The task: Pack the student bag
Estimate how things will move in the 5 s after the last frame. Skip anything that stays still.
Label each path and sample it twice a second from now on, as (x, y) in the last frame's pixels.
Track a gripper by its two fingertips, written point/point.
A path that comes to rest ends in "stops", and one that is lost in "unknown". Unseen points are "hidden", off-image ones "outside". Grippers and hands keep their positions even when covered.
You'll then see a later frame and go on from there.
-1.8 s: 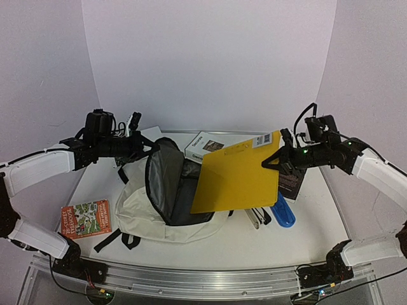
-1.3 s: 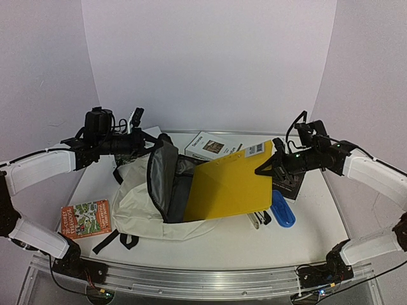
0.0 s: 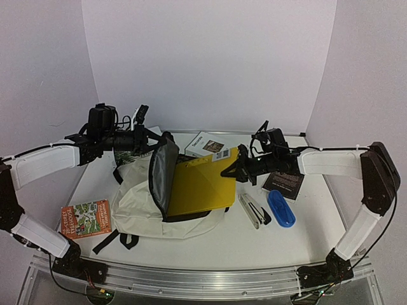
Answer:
cream backpack: (169, 194) (168, 193) (167, 192) (167, 192) (167, 191) (167, 191) (169, 189) (174, 194) (179, 200) stops
yellow folder: (199, 186) (183, 187) (174, 189) (172, 192) (173, 194) (172, 194) (177, 190) (181, 193) (184, 197) stops
left gripper: (166, 140)/(165, 142) (172, 139)/(171, 142) (175, 139)/(175, 141) (175, 137)/(174, 140) (172, 135)/(172, 138) (171, 136)/(170, 138) (155, 139)/(154, 141) (148, 161)/(147, 164) (142, 183)/(140, 186) (140, 180)/(135, 188) (140, 166)/(123, 179)
right gripper: (221, 173)/(222, 175) (202, 175)/(203, 177) (192, 180)/(194, 181) (196, 183)/(199, 182) (211, 182)/(213, 176) (212, 195)/(213, 188) (221, 181)/(222, 178) (224, 190)/(225, 187) (226, 197)/(227, 193) (220, 167)/(226, 164) (232, 156)/(240, 152)

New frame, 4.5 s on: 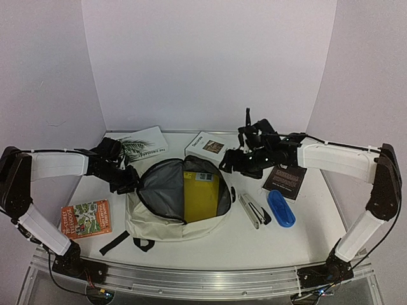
white Decorate Furniture book: (212, 151) (212, 151) (212, 151) (212, 151) (211, 150) (213, 145) (218, 135) (214, 123) (198, 119) (182, 115) (177, 114)
left gripper: (140, 180)/(135, 189) (141, 166)/(123, 179) (140, 165)/(122, 178) (139, 164)/(121, 178) (139, 164)/(121, 178) (139, 162)/(122, 176) (144, 153)/(129, 167) (154, 139)/(142, 154) (157, 130)/(146, 142) (159, 121)/(150, 129) (157, 117)/(151, 125)
right gripper: (219, 168)/(225, 165) (232, 156)/(240, 151) (229, 158)/(236, 157) (226, 159)/(232, 163) (224, 161)/(231, 166) (225, 155)/(231, 160) (228, 140)/(234, 145) (228, 129)/(233, 134) (222, 125)/(225, 130) (215, 122)/(218, 126) (213, 121)/(215, 128)

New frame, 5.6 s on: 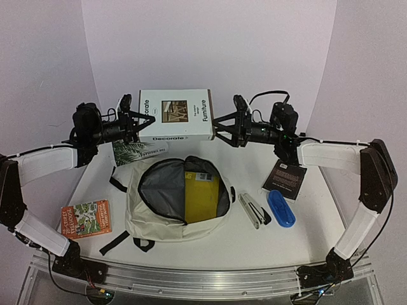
cream backpack: (178, 200) (178, 200) (178, 200) (178, 200) (178, 200) (178, 200) (178, 200) (178, 200) (177, 197) (171, 191) (167, 191)
yellow folder: (183, 198) (183, 198) (183, 198) (183, 198) (183, 198) (183, 198) (183, 198) (183, 198) (182, 197) (178, 196) (172, 195)
white Decorate Furniture book: (176, 115) (178, 119) (184, 121) (189, 123) (193, 127) (204, 133) (215, 150) (223, 165) (221, 171) (204, 175) (179, 177)
left gripper: (155, 118)/(150, 125) (157, 121)/(152, 128) (162, 123)/(157, 129) (167, 125)/(162, 130) (164, 132)/(156, 142) (153, 155)/(138, 167) (151, 170)/(137, 180) (152, 178)/(143, 186) (154, 167)/(152, 170) (159, 141)/(158, 143) (165, 136)/(164, 139)
right gripper: (212, 121)/(215, 133) (215, 122)/(219, 134) (213, 121)/(216, 129) (210, 119)/(212, 125) (213, 125)/(216, 130) (224, 131)/(227, 136) (231, 147)/(235, 151) (235, 161)/(240, 164) (231, 167)/(237, 170) (215, 169)/(220, 172) (189, 171)/(195, 173)

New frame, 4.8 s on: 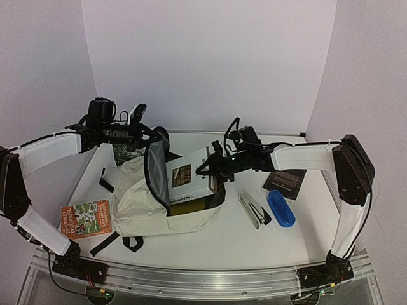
cream backpack: (167, 191) (167, 191) (167, 191) (167, 191) (166, 191) (165, 191) (165, 193) (165, 196) (166, 196) (174, 195) (180, 196)
yellow folder: (172, 195) (172, 195) (172, 195) (172, 195) (171, 194) (170, 194) (170, 195) (170, 196) (172, 196) (180, 195) (186, 195)
white Decorate Furniture book: (186, 177) (166, 176) (170, 182) (168, 184) (152, 184) (152, 180) (152, 182) (153, 182) (154, 182) (163, 182) (168, 182)
left gripper: (162, 136)/(161, 139) (171, 135)/(170, 139) (172, 135)/(171, 138) (172, 135)/(171, 138) (174, 135)/(173, 138) (170, 137)/(169, 140) (143, 156)/(140, 159) (130, 174)/(122, 181) (124, 161)/(111, 174) (115, 154)/(105, 167) (115, 150)/(109, 159)
right gripper: (196, 172)/(202, 174) (176, 169)/(181, 172) (185, 172)/(194, 174) (188, 181)/(192, 182) (175, 183)/(177, 181) (175, 176)/(177, 174) (181, 166)/(184, 164) (199, 165)/(202, 162) (211, 181)/(211, 174) (223, 180)/(223, 176) (227, 179)/(227, 176)

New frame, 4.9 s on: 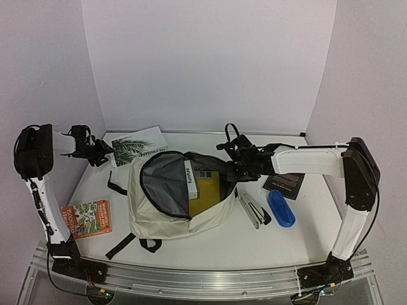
white palm leaf book: (140, 146) (142, 145) (145, 144) (142, 144) (126, 147) (111, 163) (113, 174) (113, 174) (113, 174) (113, 174) (111, 170)
left gripper: (114, 150)/(108, 159) (117, 152)/(114, 158) (118, 150)/(116, 153) (115, 144)/(114, 147) (105, 148)/(103, 151) (97, 172)/(94, 176) (96, 182)/(92, 191) (89, 180)/(84, 198) (88, 176)/(82, 197) (90, 177)/(86, 196) (89, 174)/(86, 188)

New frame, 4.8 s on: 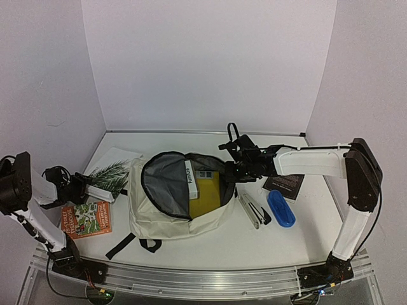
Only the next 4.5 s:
white palm leaf book: (113, 173) (109, 167) (107, 155) (126, 140) (165, 138) (185, 140) (191, 137) (198, 137) (210, 135) (222, 146)
left gripper: (92, 179)/(88, 195) (86, 169)/(83, 180) (82, 154)/(79, 161) (94, 133)/(91, 139) (125, 121)/(123, 126) (144, 119)/(142, 123) (150, 115)/(148, 119) (157, 119)/(153, 125) (149, 145)/(136, 158) (151, 165)/(138, 177)
right gripper: (225, 180)/(225, 177) (225, 179)/(225, 176) (224, 174)/(225, 169) (228, 148)/(230, 143) (232, 120)/(235, 118) (227, 123)/(230, 123) (225, 133)/(227, 134) (226, 131)/(229, 133) (236, 130)/(238, 132) (242, 140)/(245, 142)

